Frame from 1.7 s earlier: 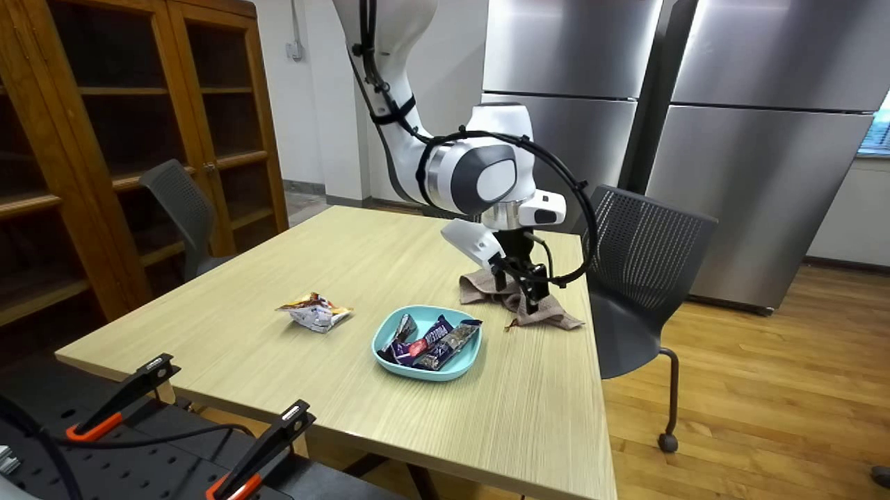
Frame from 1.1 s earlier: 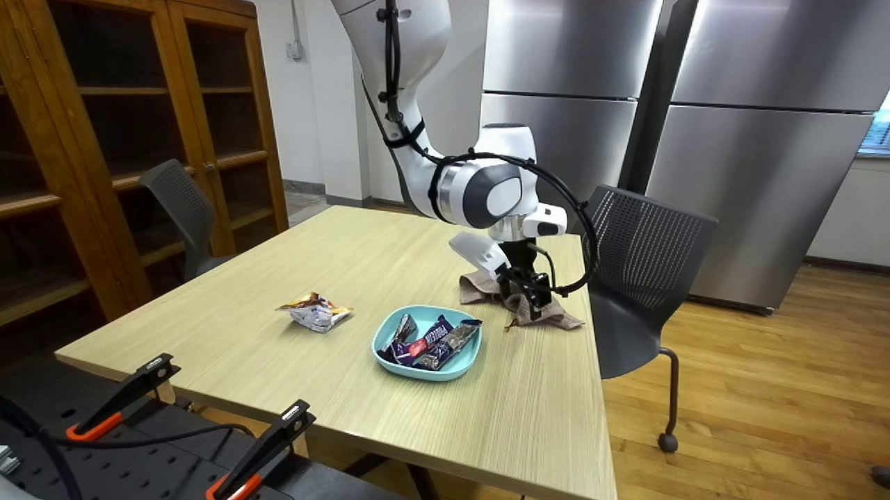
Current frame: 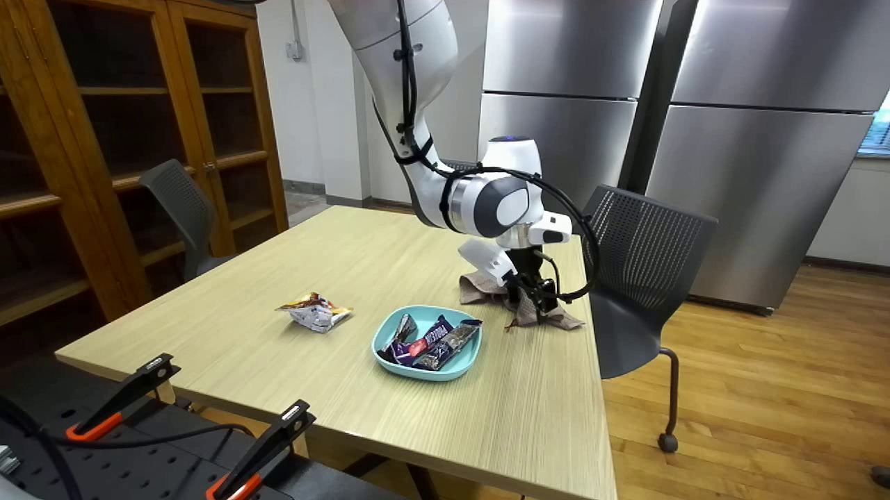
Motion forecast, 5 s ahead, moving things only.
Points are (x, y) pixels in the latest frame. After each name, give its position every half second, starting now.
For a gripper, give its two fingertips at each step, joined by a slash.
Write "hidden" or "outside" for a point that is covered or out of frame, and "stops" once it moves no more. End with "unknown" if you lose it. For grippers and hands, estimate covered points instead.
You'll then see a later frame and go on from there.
brown towel: (517, 299) (518, 299) (518, 299) (517, 299) (516, 295) (514, 294) (510, 293) (506, 293) (502, 297) (495, 301) (489, 306)
gripper: (543, 322)/(514, 304) (541, 323)/(519, 309) (533, 321)/(529, 318) (531, 318)/(530, 318) (529, 301)/(528, 300) (514, 294)/(513, 293) (495, 285)/(493, 284) (476, 278)/(476, 278) (455, 277)/(454, 277) (438, 277)/(437, 277) (433, 283)/(432, 282)

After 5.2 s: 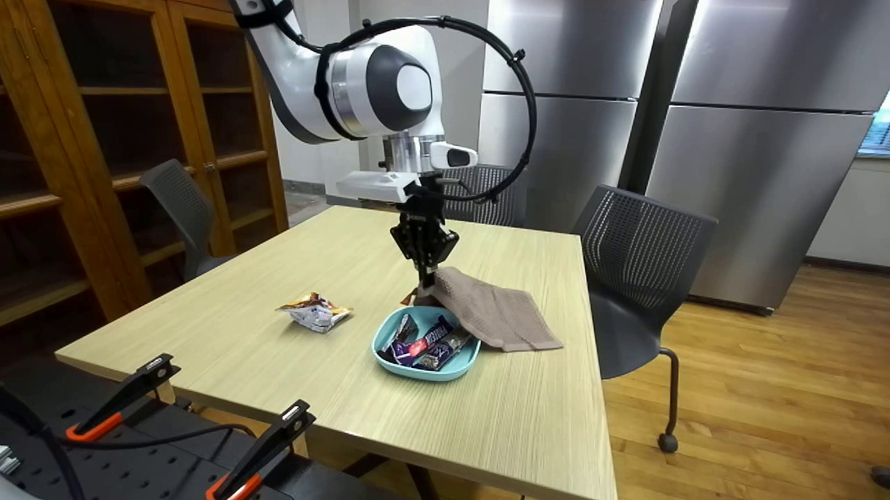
brown towel: (487, 308) (479, 310) (467, 311) (460, 311) (453, 312) (444, 314) (435, 317) (433, 321) (431, 324) stops
gripper: (429, 286)/(428, 286) (415, 290)/(414, 290) (398, 284)/(397, 284) (388, 287)/(387, 287) (379, 290)/(378, 290) (365, 295)/(364, 295) (351, 305)/(350, 305) (352, 318)/(351, 318) (359, 332)/(357, 332) (357, 337)/(356, 337) (356, 340)/(354, 340)

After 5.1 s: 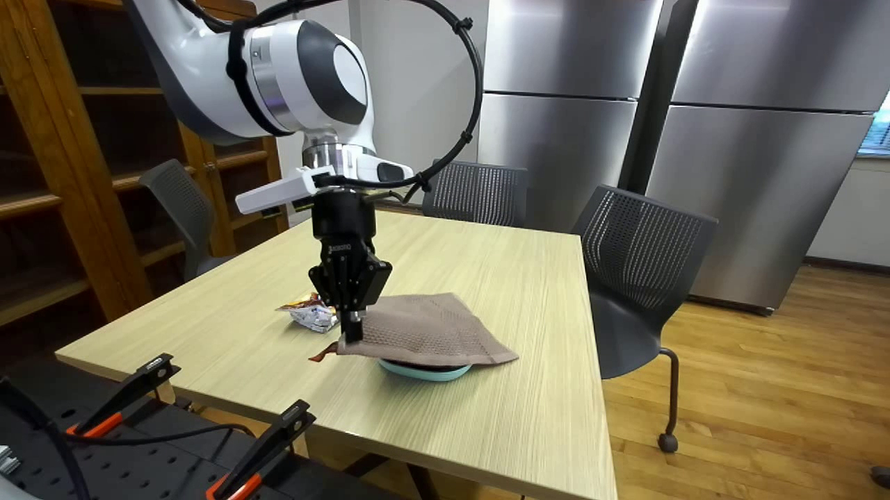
brown towel: (427, 331) (426, 334) (427, 338) (429, 342) (423, 349) (419, 354) stops
gripper: (355, 341)/(354, 340) (352, 343)/(351, 343) (356, 354)/(355, 354) (365, 359)/(364, 359) (383, 351)/(371, 351) (395, 335)/(365, 331) (405, 320)/(369, 310) (416, 297)/(374, 289) (418, 280)/(374, 271) stops

